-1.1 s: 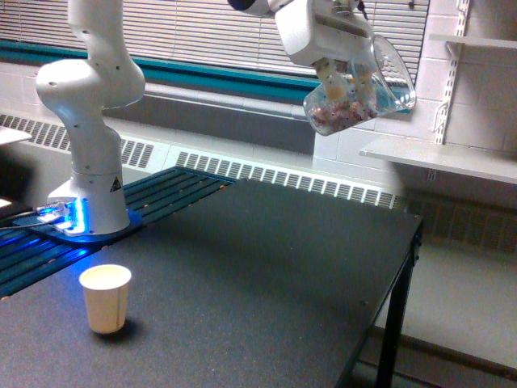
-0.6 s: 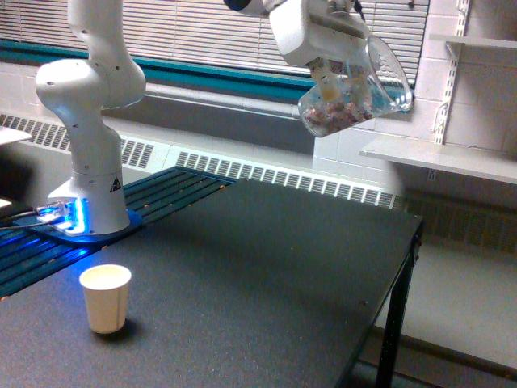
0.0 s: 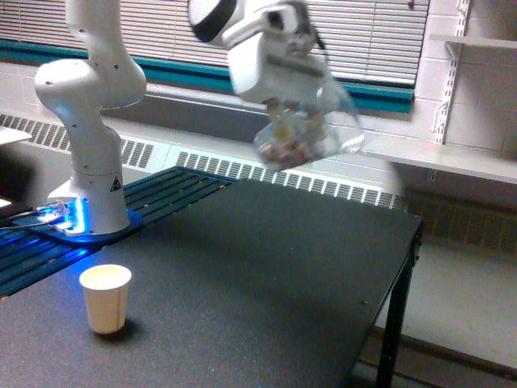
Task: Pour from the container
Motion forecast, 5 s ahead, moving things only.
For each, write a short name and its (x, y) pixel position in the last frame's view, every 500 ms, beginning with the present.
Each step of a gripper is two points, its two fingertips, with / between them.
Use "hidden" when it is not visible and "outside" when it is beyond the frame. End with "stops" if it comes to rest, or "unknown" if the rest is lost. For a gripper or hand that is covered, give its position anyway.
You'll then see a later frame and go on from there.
clear plastic container: (309, 129) (231, 170) (184, 189) (136, 208) (94, 222) (72, 230) (65, 238) (59, 241) (68, 244) (67, 242) (71, 240)
wrapped candies: (288, 152) (209, 191) (164, 207) (119, 223) (79, 235) (56, 240) (52, 247) (46, 250) (56, 255) (55, 253) (61, 253)
gripper: (305, 134)/(308, 134) (232, 175)/(236, 176) (173, 201)/(177, 202) (135, 219)/(138, 220) (90, 222)/(94, 223) (72, 230)/(75, 230) (63, 239)/(66, 239) (53, 238)/(57, 238) (64, 245)/(67, 245) (61, 240)/(64, 241) (71, 241)/(74, 242)

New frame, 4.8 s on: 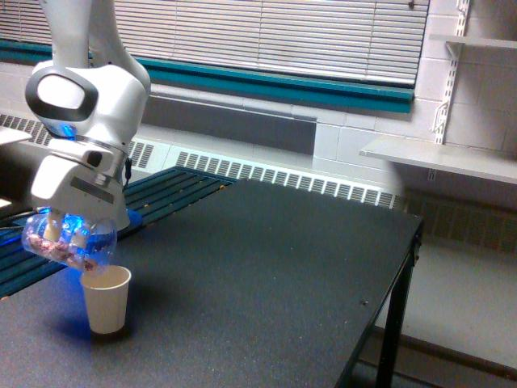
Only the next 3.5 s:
clear plastic container: (70, 241) (72, 239) (64, 239) (62, 238) (58, 237) (59, 237) stops
gripper: (66, 240)/(69, 241) (71, 240)/(73, 241) (60, 236)/(62, 237) (59, 236)/(61, 236) (56, 235)/(59, 235) (52, 236)/(54, 237) (65, 236)/(67, 237) (61, 237)/(63, 238)

